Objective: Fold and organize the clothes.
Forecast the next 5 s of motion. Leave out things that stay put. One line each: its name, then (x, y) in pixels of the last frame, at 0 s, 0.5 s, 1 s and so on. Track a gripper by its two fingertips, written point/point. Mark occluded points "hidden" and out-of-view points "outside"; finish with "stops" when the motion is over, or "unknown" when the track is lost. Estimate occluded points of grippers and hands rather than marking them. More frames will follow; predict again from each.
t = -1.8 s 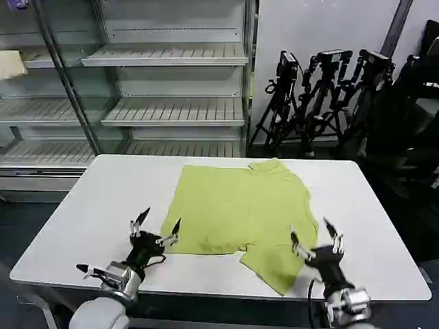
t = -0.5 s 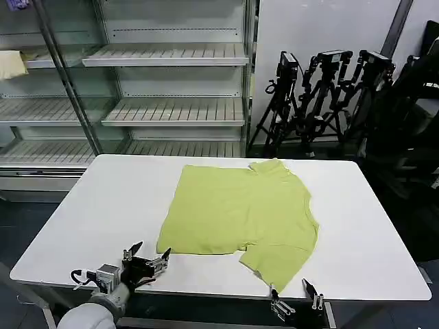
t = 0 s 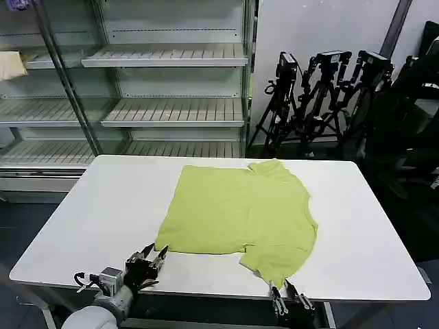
lime green T-shirt: (244, 215) (243, 215) (243, 207) (243, 200) (243, 198) (243, 196) (243, 196) (242, 198) (243, 202) (243, 208) (240, 226)
robot's left gripper: (160, 250)/(161, 250) (164, 244)/(164, 244) (178, 217)/(178, 217) (179, 202)/(180, 202) (175, 197)/(176, 197) (166, 195)/(186, 196) (158, 195)/(179, 197) (165, 205)/(174, 207) (168, 214)/(168, 214) (163, 224)/(163, 224) (134, 244)/(159, 249)
robot's right gripper: (274, 283)/(274, 283) (281, 261)/(281, 261) (291, 220)/(291, 220) (290, 198)/(290, 198) (286, 193)/(286, 193) (278, 193)/(293, 190) (286, 194)/(308, 191) (305, 221)/(307, 221) (303, 231)/(303, 231) (305, 240)/(305, 240) (299, 260)/(320, 255)

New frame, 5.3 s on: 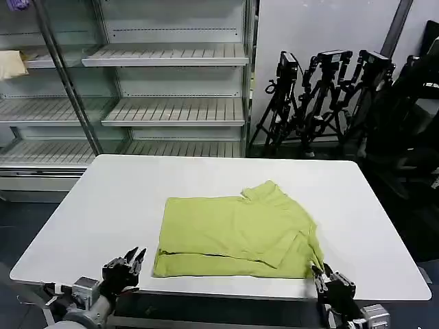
lime green T-shirt: (239, 236) (239, 237) (239, 237) (239, 237) (239, 237) (239, 237) (236, 236) (235, 236) (235, 242) (236, 247) (238, 248)
robot's left gripper: (128, 247)/(154, 253) (135, 223)/(161, 230) (159, 197)/(181, 203) (161, 195)/(181, 199) (159, 195)/(178, 198) (170, 199)/(171, 199) (166, 196)/(167, 196) (164, 198)/(164, 198) (161, 213)/(162, 213) (163, 228)/(163, 228) (161, 232)/(161, 232)
robot's right gripper: (300, 257)/(327, 251) (301, 217)/(327, 213) (275, 184)/(297, 181) (267, 175)/(287, 173) (264, 180)/(274, 179) (266, 182)/(266, 182) (266, 178)/(266, 178) (273, 182)/(273, 182) (283, 201)/(283, 201) (287, 217)/(287, 217) (292, 219)/(292, 219)

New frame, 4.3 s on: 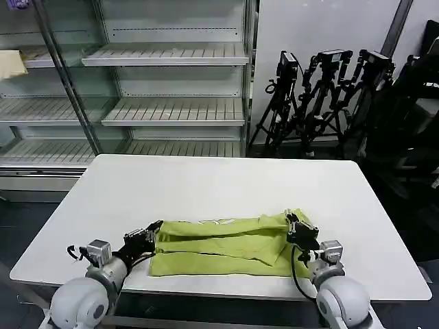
lime green T-shirt: (236, 247) (237, 248) (238, 249) (240, 249) (241, 249) (220, 246) (193, 242) (167, 239) (169, 240) (177, 242) (185, 243)
robot's left gripper: (161, 222)/(161, 222) (163, 232)/(163, 232) (159, 232)/(160, 232) (147, 229)/(170, 234) (149, 239)/(173, 239) (171, 247)/(171, 247) (172, 246)/(172, 246) (108, 217)/(108, 217) (115, 209)/(116, 209) (178, 227)/(179, 227) (198, 229)/(199, 229)
robot's right gripper: (286, 210)/(286, 210) (291, 220)/(291, 220) (292, 220)/(292, 220) (284, 225)/(308, 221) (297, 225)/(323, 221) (305, 226)/(333, 222) (307, 225)/(334, 223) (309, 223)/(336, 221) (313, 222)/(342, 219) (322, 214)/(353, 211) (325, 210)/(356, 207)

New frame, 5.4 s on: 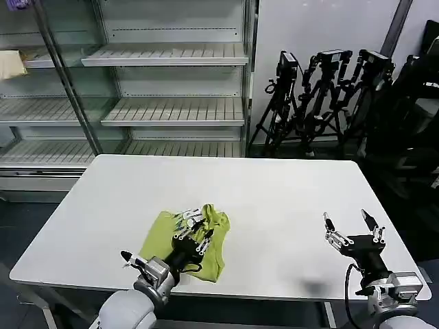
lime green T-shirt: (187, 243) (190, 245) (190, 245) (190, 245) (191, 245) (155, 232) (83, 211) (124, 231) (171, 228) (201, 229) (217, 230)
robot's left gripper: (197, 218)/(220, 232) (171, 207)/(196, 217) (147, 221)/(170, 224) (157, 229)/(158, 229) (165, 233)/(165, 233) (150, 222)/(150, 222) (59, 187)/(60, 187) (138, 215)/(138, 215) (195, 220)/(196, 220) (211, 203)/(236, 210) (197, 183)/(221, 186)
robot's right gripper: (325, 209)/(357, 206) (321, 209)/(352, 207) (322, 210)/(354, 207) (320, 211)/(350, 208) (319, 212)/(350, 209) (318, 212)/(349, 209) (313, 211)/(344, 208) (316, 215)/(346, 212) (324, 207)/(356, 203) (324, 191)/(356, 186) (327, 187)/(359, 182)

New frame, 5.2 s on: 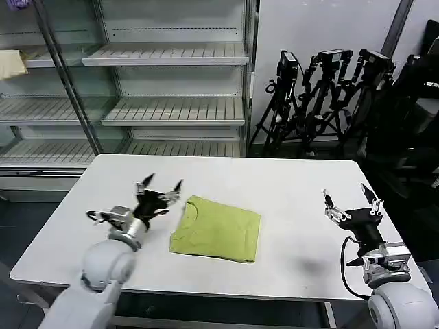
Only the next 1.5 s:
robot's left gripper: (165, 176)/(189, 180) (131, 171)/(156, 179) (121, 170)/(147, 179) (121, 169)/(147, 179)
robot's right gripper: (326, 186)/(358, 181) (311, 185)/(340, 180) (303, 190)/(331, 184) (307, 189)/(336, 183)

